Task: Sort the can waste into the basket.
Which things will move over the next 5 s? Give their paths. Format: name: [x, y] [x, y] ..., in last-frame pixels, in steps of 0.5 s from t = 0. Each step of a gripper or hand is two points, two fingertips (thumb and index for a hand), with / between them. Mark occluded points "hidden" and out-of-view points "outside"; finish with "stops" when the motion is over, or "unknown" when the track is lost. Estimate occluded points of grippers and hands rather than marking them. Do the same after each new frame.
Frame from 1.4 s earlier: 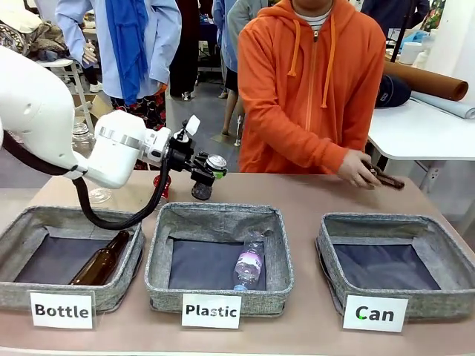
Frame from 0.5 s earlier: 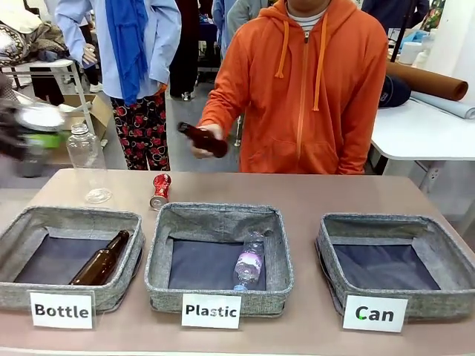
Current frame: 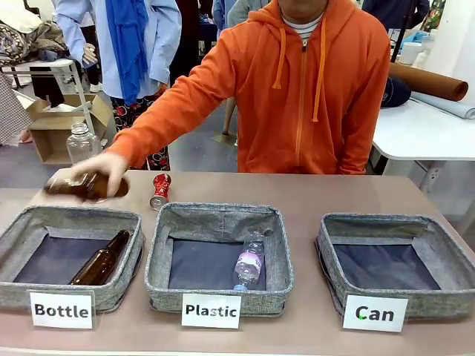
crushed black can: hidden hidden hidden [62, 119] [172, 124] [323, 160] [389, 203] [385, 225] [389, 258] [410, 271] [407, 266]
brown glass bottle: [88, 186] [83, 217] [79, 247] [77, 260] stops
human hand: [111, 195]/[72, 182] [120, 184]/[95, 179] [129, 172]/[117, 176] [193, 165]/[189, 170] [250, 166]/[248, 172] [262, 168]/[260, 177] outside outside outside outside outside
robot's left gripper: outside outside outside outside [204, 121]/[205, 119] [358, 157]/[357, 155] [423, 205]/[421, 203] [415, 233]/[410, 221] [416, 236]/[411, 224] [411, 244]/[407, 231] [420, 297]/[422, 271]

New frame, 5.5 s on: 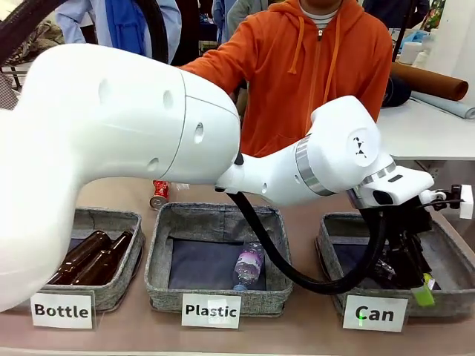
large clear plastic bottle: [163, 154] [191, 217] [193, 252] [192, 258] stops
human hand: outside [205, 210]/[158, 232] [179, 202]/[160, 219] outside [251, 162]/[247, 169] outside outside outside outside outside outside
robot's left gripper: [429, 302]/[429, 273] outside [460, 283]/[451, 253] [460, 274]/[451, 245] [438, 259]/[430, 233] [326, 212]/[324, 193] [141, 151]/[154, 155] outside/[12, 145] [6, 111]/[36, 134] [6, 112]/[34, 135] [122, 111]/[111, 131]
robot's right gripper: outside outside outside outside outside outside [423, 178]/[420, 141] [416, 175]/[430, 127] [408, 176]/[421, 128] stops

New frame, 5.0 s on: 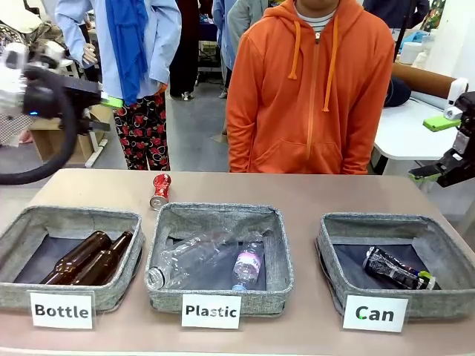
crushed red can: [160, 191] [160, 191] [160, 191] [160, 191] [160, 191] [160, 191] [159, 192] [151, 181] [118, 192] [101, 207] [91, 216]
robot's left gripper: [122, 111]/[111, 131] [141, 183]/[114, 191] [141, 181]/[114, 190] [166, 176]/[138, 182] [175, 187]/[146, 191] [171, 194]/[153, 196] [166, 197]/[154, 198] [160, 191]/[153, 192] [121, 207]/[115, 205] [108, 218]/[103, 215] [108, 218]/[103, 215]
robot's right gripper: [409, 176]/[422, 128] [409, 176]/[422, 128] [409, 176]/[422, 128] [409, 176]/[422, 128] [409, 176]/[422, 128] [409, 176]/[422, 128] [409, 176]/[422, 128] [409, 176]/[422, 128] [409, 176]/[422, 128] [410, 176]/[422, 128] [420, 192]/[424, 146]

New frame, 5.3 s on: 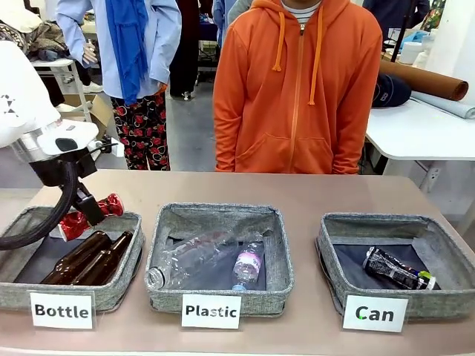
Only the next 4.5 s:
crushed black can: [399, 269] [399, 269] [399, 269] [399, 269] [399, 269] [405, 268] [409, 267] stops
crushed red can: [91, 217] [144, 188] [236, 197] [327, 207] [396, 222] [374, 259] [365, 272] stops
robot's left gripper: [97, 229]/[93, 225] [147, 203]/[143, 198] [294, 195]/[291, 188] [389, 225]/[384, 220] [409, 232]/[391, 210] [405, 223]/[389, 203] [332, 189]/[321, 170] [182, 154]/[173, 156] [129, 165]/[126, 178] [143, 156]/[138, 168]
robot's right gripper: outside/[473, 175] outside outside outside outside outside outside [353, 183]/[346, 145] [329, 187]/[320, 151] [330, 185]/[321, 148]

